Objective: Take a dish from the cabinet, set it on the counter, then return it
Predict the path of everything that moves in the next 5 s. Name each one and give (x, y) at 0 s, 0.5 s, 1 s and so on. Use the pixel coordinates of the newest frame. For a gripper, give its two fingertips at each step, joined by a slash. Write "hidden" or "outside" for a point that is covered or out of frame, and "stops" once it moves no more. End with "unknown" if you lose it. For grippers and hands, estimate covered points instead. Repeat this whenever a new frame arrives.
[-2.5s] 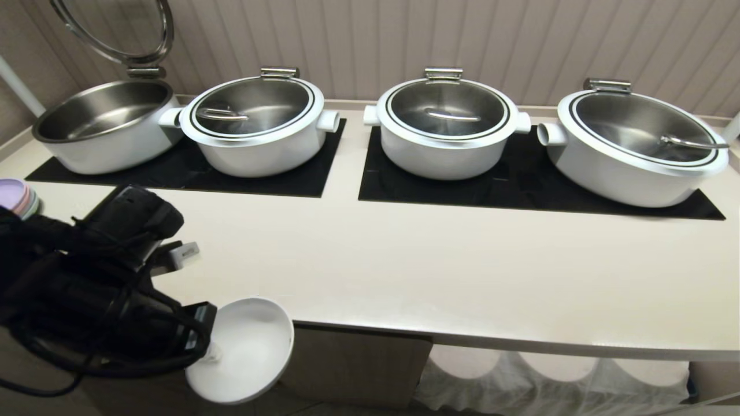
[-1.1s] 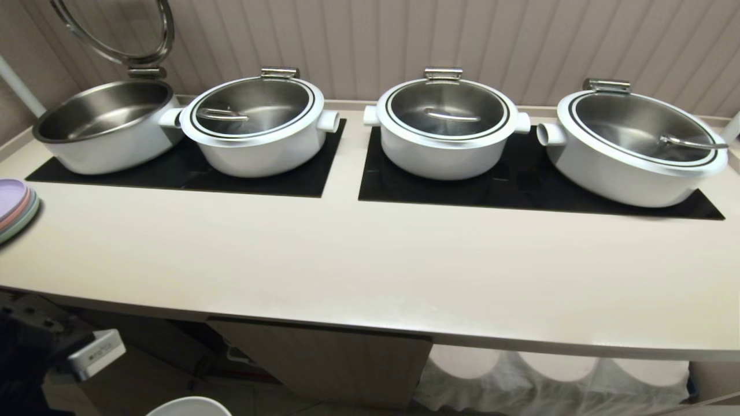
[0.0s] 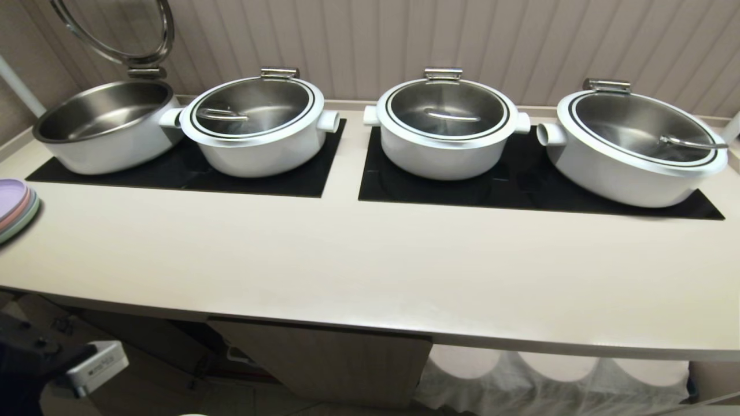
white bowl: (194, 415) hidden hidden hidden hidden hidden hidden hidden (211, 415) (209, 415) hidden

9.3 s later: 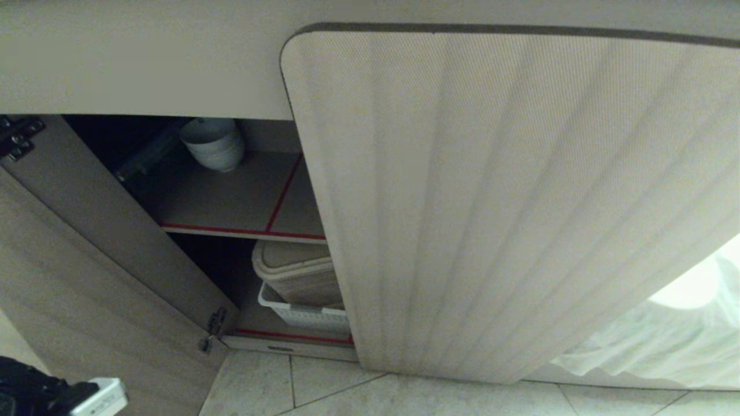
white bowl: hidden hidden (215, 413) (222, 391) (237, 357) (248, 325) (249, 303) (250, 280) (256, 274) (263, 270) (265, 261)
robot's left gripper: outside outside outside (190, 408)/(197, 404) (213, 361)/(218, 357) (229, 341)/(234, 336) (230, 313)/(234, 307) (227, 301)/(231, 296) (233, 293)/(238, 289) (239, 292)/(243, 288) (238, 281)/(243, 277)

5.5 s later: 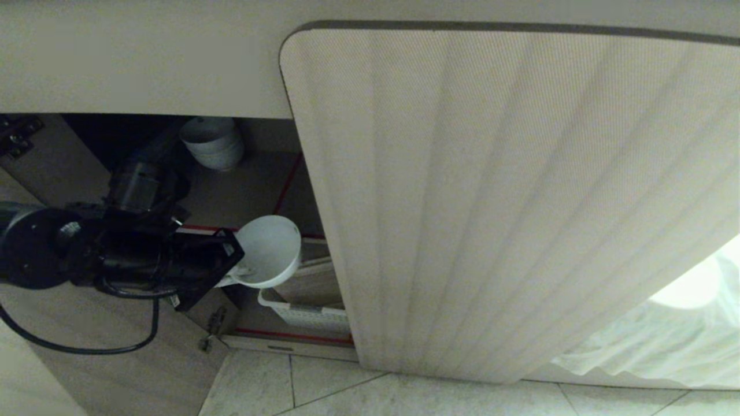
white bowl: (266, 252) (272, 238) (269, 223) (269, 221) (267, 216) (265, 211) (265, 204) (268, 200) stops
robot's left gripper: (240, 272)/(245, 267) (246, 257)/(250, 253) (246, 243)/(250, 239) (244, 239)/(248, 235) (245, 239)/(249, 235) (243, 233)/(246, 229) (245, 225)/(248, 221) (248, 220)/(251, 216) (252, 224)/(255, 219) stops

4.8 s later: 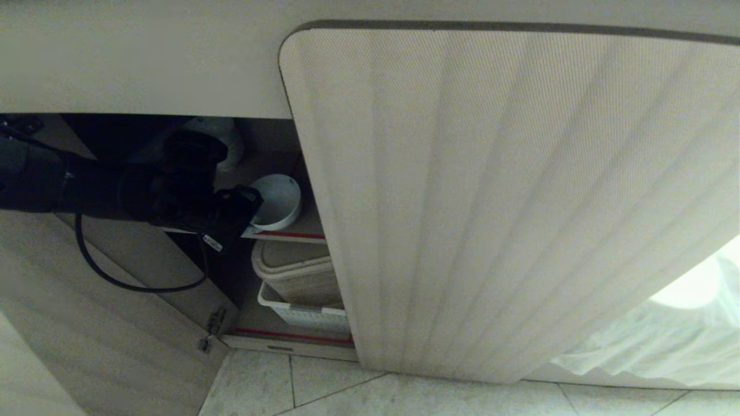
robot's left gripper: (253, 225)/(256, 221) (253, 224)/(256, 220) (247, 229)/(265, 200) (241, 229)/(264, 192) (240, 222)/(263, 181) (237, 223)/(261, 181) (245, 215)/(269, 174) (244, 211)/(271, 170) (238, 210)/(270, 175) (226, 205)/(263, 172) (216, 206)/(260, 182)

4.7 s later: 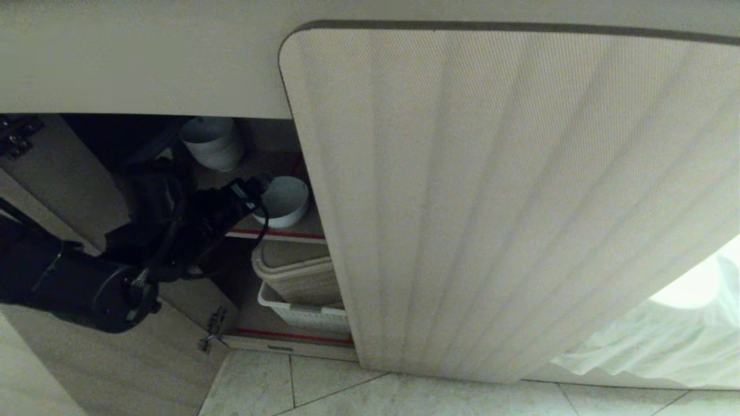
robot's left gripper: (223, 200)/(262, 170) (212, 206)/(258, 184) (212, 208)/(242, 195) (218, 211)/(219, 210) (202, 227)/(203, 226) (187, 248)/(188, 247) (166, 262)/(168, 261) (139, 276)/(141, 276) (125, 299)/(127, 299) (108, 334)/(110, 334) (92, 363)/(94, 363)

